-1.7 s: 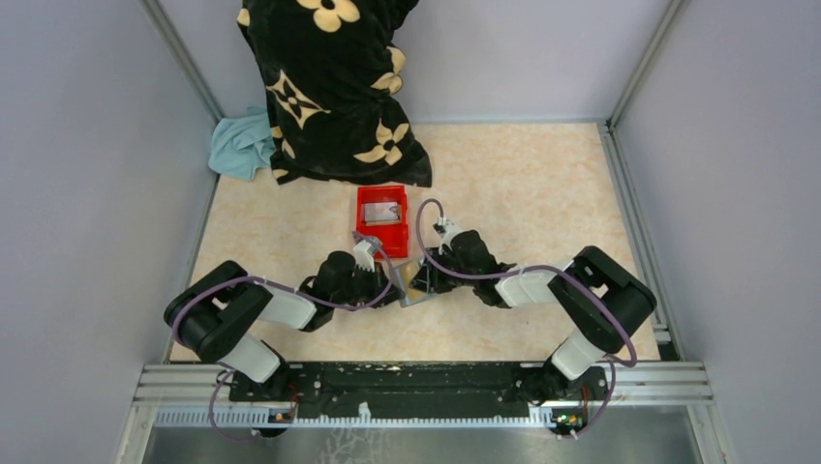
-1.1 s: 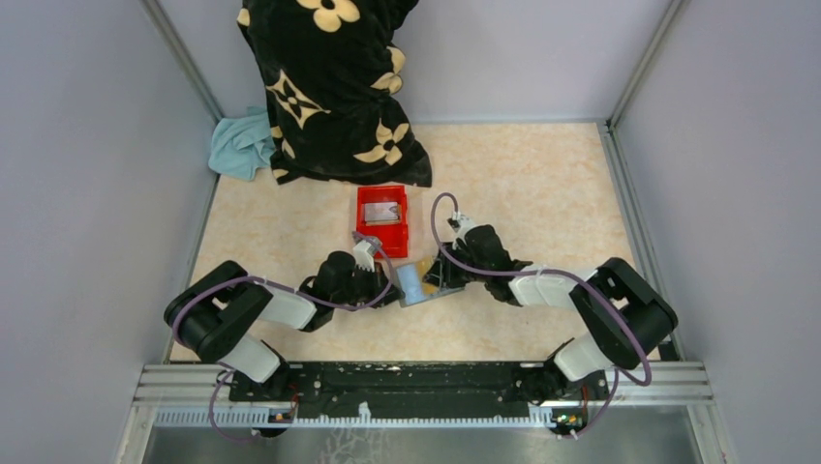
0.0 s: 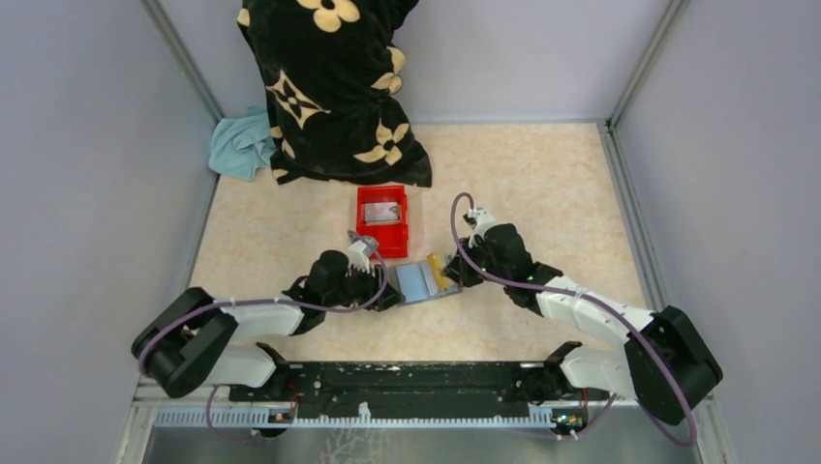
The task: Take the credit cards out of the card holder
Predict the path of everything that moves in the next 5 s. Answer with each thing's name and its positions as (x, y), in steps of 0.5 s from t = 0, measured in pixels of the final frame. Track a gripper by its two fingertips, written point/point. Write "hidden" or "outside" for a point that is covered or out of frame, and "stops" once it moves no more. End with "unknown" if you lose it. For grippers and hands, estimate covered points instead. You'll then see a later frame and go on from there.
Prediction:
gold credit card: (439, 272) (428, 290) (421, 303) (417, 302) (411, 294) (410, 292) (407, 276) (389, 216) (385, 210) (393, 234) (403, 268)
robot's left gripper: (395, 293)/(405, 297) (393, 281)/(405, 294) (405, 297)/(407, 303) (404, 301)/(404, 301) (398, 291)/(398, 291) (398, 291)/(398, 291) (384, 273)/(398, 292) (352, 269)/(376, 278) (343, 275)/(367, 282) (346, 276)/(371, 283) (364, 266)/(384, 282)
robot's right gripper: (444, 270)/(444, 270) (431, 295)/(431, 295) (424, 303)/(424, 303) (422, 303)/(424, 300) (423, 299)/(423, 298) (424, 292)/(424, 291) (424, 288)/(424, 288) (395, 211)/(395, 211) (390, 210)/(390, 210) (403, 235)/(403, 235) (418, 272)/(418, 272)

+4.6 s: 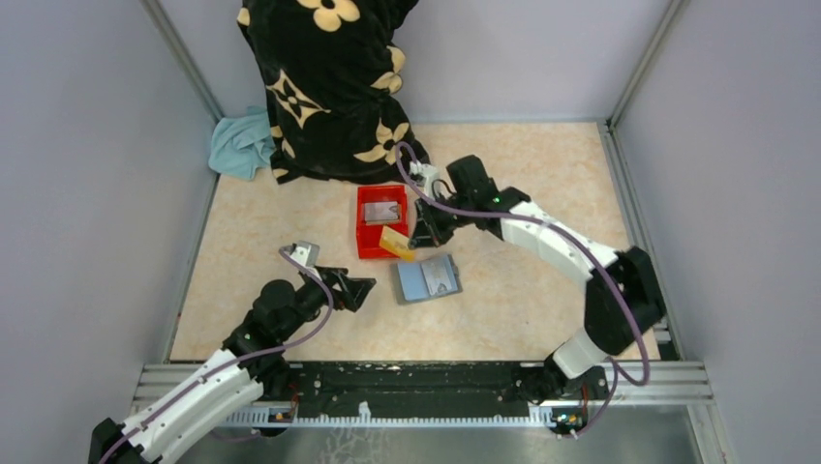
gold credit card: (398, 244) (405, 277) (408, 283) (410, 292) (409, 292) (408, 294) (409, 297) (409, 300) (406, 282) (387, 221) (382, 202)
robot's left gripper: (349, 271)/(374, 280) (370, 267)/(388, 285) (387, 281)/(394, 298) (394, 290)/(396, 297) (396, 295)/(396, 295) (390, 280)/(396, 301) (390, 275)/(395, 295) (395, 292)/(395, 292) (394, 280)/(394, 280) (377, 208)/(377, 208) (378, 190)/(378, 190)
robot's right gripper: (409, 246)/(409, 246) (419, 277)/(419, 277) (422, 284)/(422, 284) (423, 292)/(423, 292) (422, 292)/(422, 292) (422, 294)/(422, 294) (422, 299)/(422, 299) (424, 300)/(424, 300) (427, 286)/(431, 280) (441, 259)/(453, 251) (437, 264)/(447, 258)

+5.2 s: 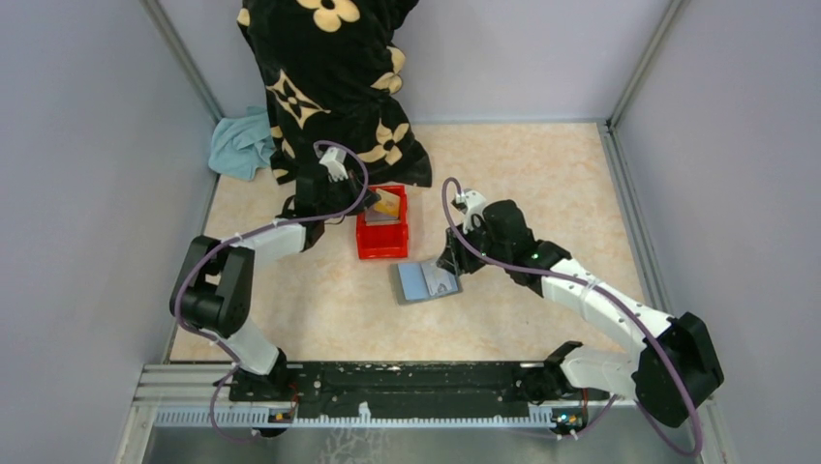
robot's left gripper: (379, 196)/(379, 196) (382, 196)/(382, 196) (362, 191)/(380, 187) (347, 189)/(369, 187) (331, 230)/(354, 231) (383, 271)/(402, 280) (408, 278)/(408, 278) (424, 273)/(439, 277) (413, 279)/(426, 281) stops
robot's right gripper: (438, 261)/(448, 256) (437, 261)/(446, 256) (435, 263)/(444, 257) (431, 255)/(438, 251) (426, 233)/(436, 231) (427, 248)/(440, 244) (451, 275)/(457, 273) (453, 279)/(453, 279) (455, 280)/(455, 280) (446, 259)/(446, 259) (446, 267)/(446, 267)

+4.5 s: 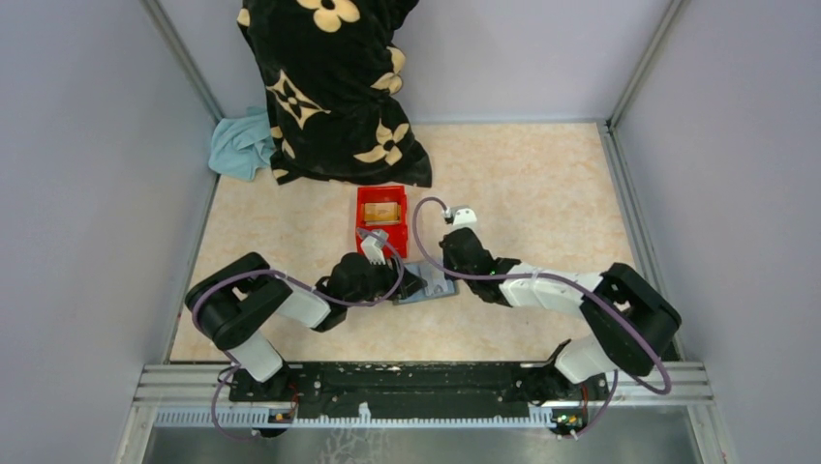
silver credit card: (434, 278) (434, 278) (432, 281) (431, 283) (428, 283) (423, 286) (417, 287) (408, 288) (399, 290) (398, 271) (401, 254)
blue-grey card holder: (423, 281) (423, 281) (422, 285) (421, 286) (419, 285) (416, 287) (414, 288) (414, 289) (413, 290) (404, 296) (405, 295)
robot's left gripper: (414, 281)/(426, 282) (417, 282)/(428, 283) (423, 286)/(429, 286) (423, 285)/(428, 285) (431, 276)/(435, 276) (429, 279)/(432, 278) (409, 286)/(411, 285) (408, 286)/(408, 286) (391, 289)/(391, 289) (387, 274)/(387, 274) (390, 255)/(390, 255)
robot's right gripper: (446, 260)/(446, 260) (446, 267)/(446, 267) (443, 269)/(443, 269) (442, 272)/(442, 272) (441, 274)/(441, 274) (440, 276)/(440, 276) (438, 278)/(438, 278) (437, 277)/(437, 277) (436, 277)/(436, 277) (432, 286)/(432, 286) (422, 264)/(430, 261)

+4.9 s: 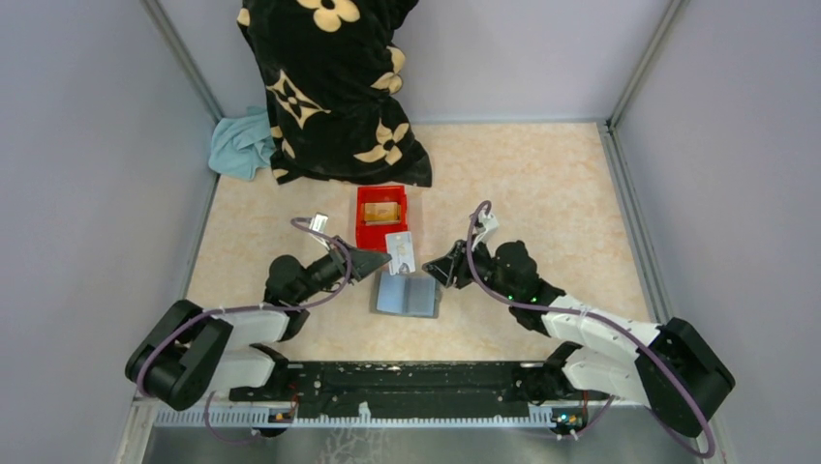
silver credit card: (400, 253) (408, 263) (408, 259) (408, 256) (404, 263) (398, 284) (399, 291) (399, 291) (399, 290) (400, 289) (394, 265)
robot's left gripper: (389, 255)/(389, 255) (397, 263)/(397, 263) (397, 260)/(397, 260) (398, 257)/(398, 257) (397, 259)/(398, 259) (398, 257)/(398, 257) (397, 261)/(395, 264) (395, 269)/(395, 270) stops
robot's right gripper: (423, 265)/(431, 262) (414, 268)/(420, 264) (415, 271)/(421, 267) (416, 271)/(418, 270) (414, 277)/(414, 277) (411, 299)/(411, 299) (413, 303)/(413, 303) (413, 301)/(413, 301) stops

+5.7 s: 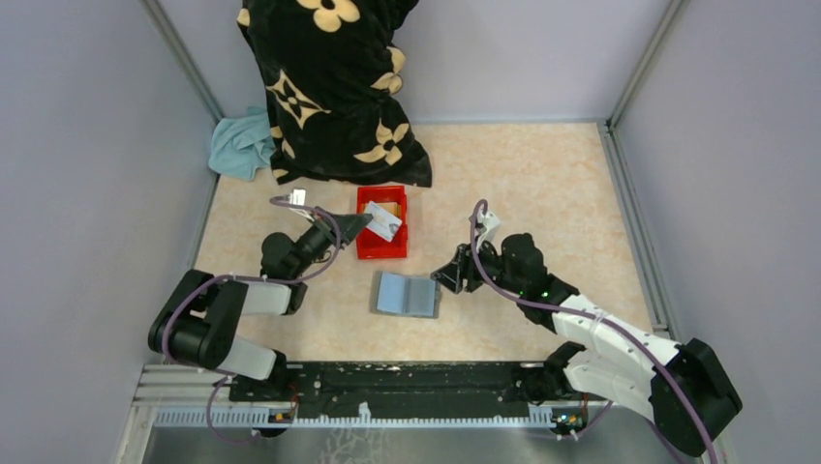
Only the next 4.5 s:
silver credit card: (382, 220) (368, 200) (382, 204) (387, 203) (391, 201) (391, 197) (391, 200) (389, 213) stops
robot's left gripper: (369, 213)/(369, 213) (359, 195)/(359, 195) (375, 198)/(375, 198) (380, 194)/(380, 194) (385, 196)/(385, 196) (384, 188)/(384, 188) (383, 185)/(391, 182) (381, 186)/(389, 184) (379, 214)/(392, 216) (388, 279)/(388, 279)
robot's right gripper: (432, 273)/(442, 267) (433, 274)/(443, 269) (438, 277)/(448, 272) (442, 279)/(452, 274) (442, 280)/(452, 275) (443, 281)/(452, 276) (445, 282)/(455, 277) (449, 280)/(449, 280) (439, 271)/(439, 271) (419, 275)/(429, 271)

